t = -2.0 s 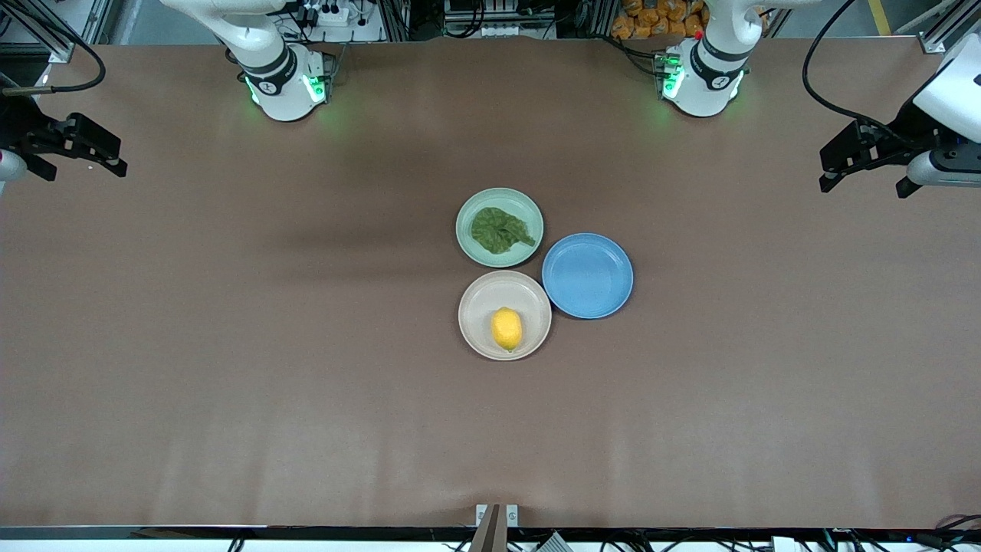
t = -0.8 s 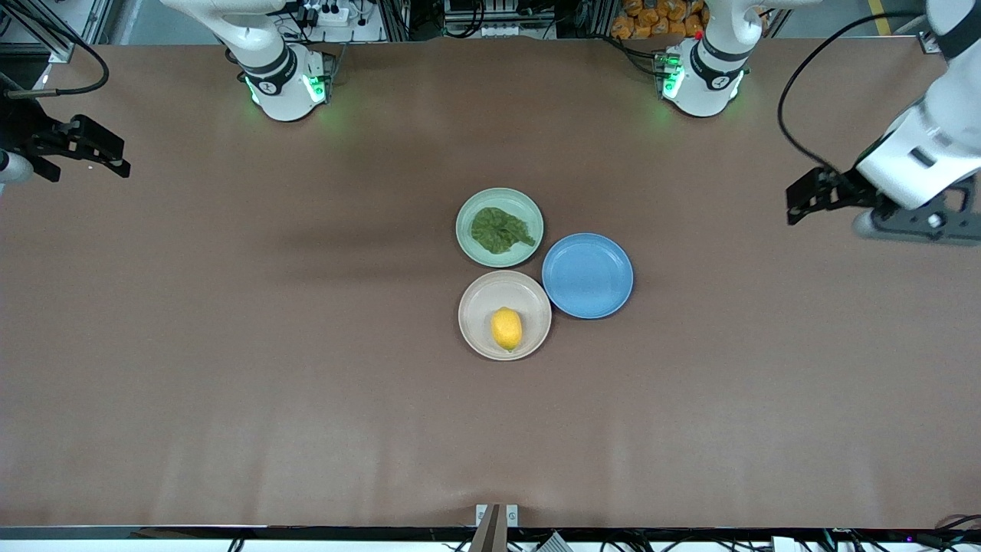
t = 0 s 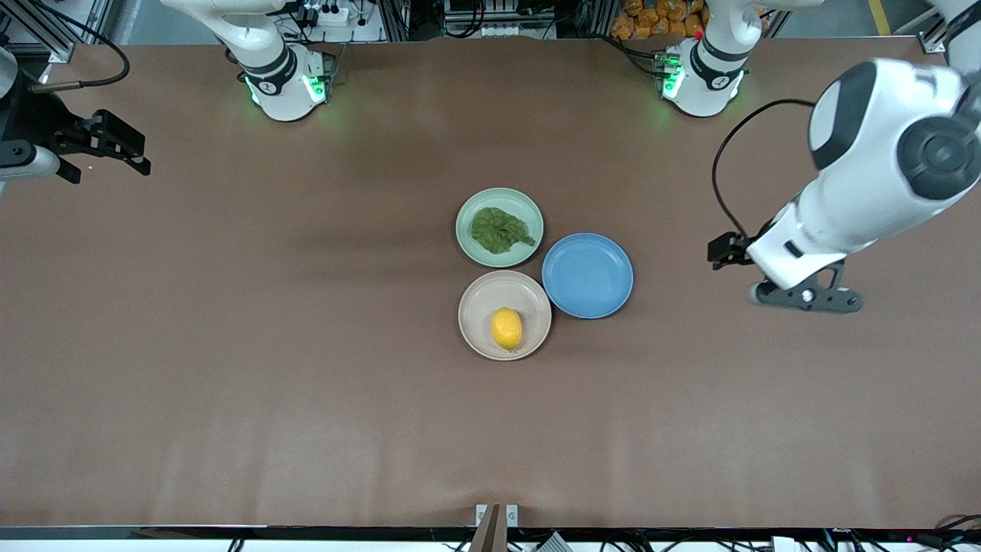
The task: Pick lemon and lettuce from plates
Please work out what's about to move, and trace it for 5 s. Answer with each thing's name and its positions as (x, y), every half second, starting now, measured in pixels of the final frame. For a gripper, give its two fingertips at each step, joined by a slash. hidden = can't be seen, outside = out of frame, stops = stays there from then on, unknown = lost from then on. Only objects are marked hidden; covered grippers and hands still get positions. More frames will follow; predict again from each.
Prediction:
yellow lemon: (507, 328) (507, 328) (507, 328) (507, 328) (507, 328) (507, 328) (509, 330) (510, 331) (514, 338) (553, 343) (612, 337)
robot's left gripper: (717, 265)/(774, 271) (666, 307)/(718, 312) (604, 341)/(651, 341) (556, 349)/(600, 343) (521, 346)/(562, 338) (495, 326)/(535, 321) (491, 324)/(530, 319) (495, 327)/(522, 324) (495, 333)/(523, 329) (531, 336)/(561, 328) (597, 330)/(626, 323)
robot's right gripper: (82, 178)/(147, 170) (76, 177)/(141, 170) (59, 176)/(124, 170) (150, 183)/(211, 175) (338, 207)/(392, 206) (433, 225)/(477, 230) (460, 218)/(499, 226) (471, 222)/(508, 231) (480, 222)/(515, 232) (494, 228)/(515, 234) (511, 241)/(512, 241)

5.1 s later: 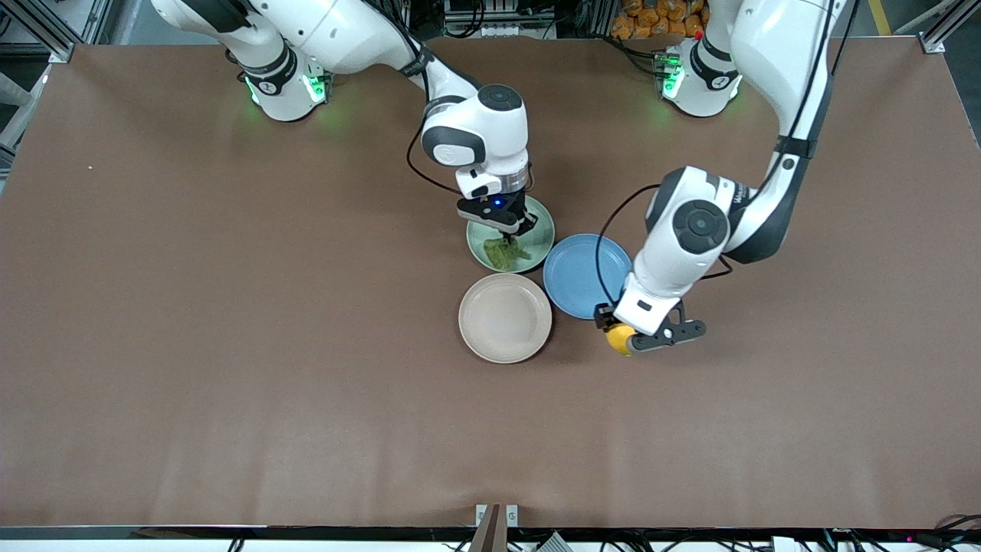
yellow lemon: (621, 336) (666, 341) (701, 343) (704, 337) stops
green lettuce leaf: (506, 250) (424, 277) (350, 302) (302, 321) (259, 339) stops
robot's left gripper: (604, 329)/(633, 323) (669, 338)/(697, 333) (684, 337)/(711, 332) (692, 336)/(719, 330) (698, 339)/(737, 329) (716, 331)/(756, 319) (729, 294)/(771, 281) (737, 262)/(780, 249) (766, 272)/(815, 261) (800, 239)/(858, 233) (823, 199)/(889, 196)
robot's right gripper: (508, 242)/(509, 243) (461, 246)/(462, 246) (323, 301)/(324, 301) (241, 323)/(243, 324) (251, 328)/(259, 328) (212, 307)/(248, 307) (162, 278)/(207, 277) (113, 231)/(162, 229) (51, 201)/(109, 198) (30, 193)/(95, 191) (25, 189)/(91, 187)

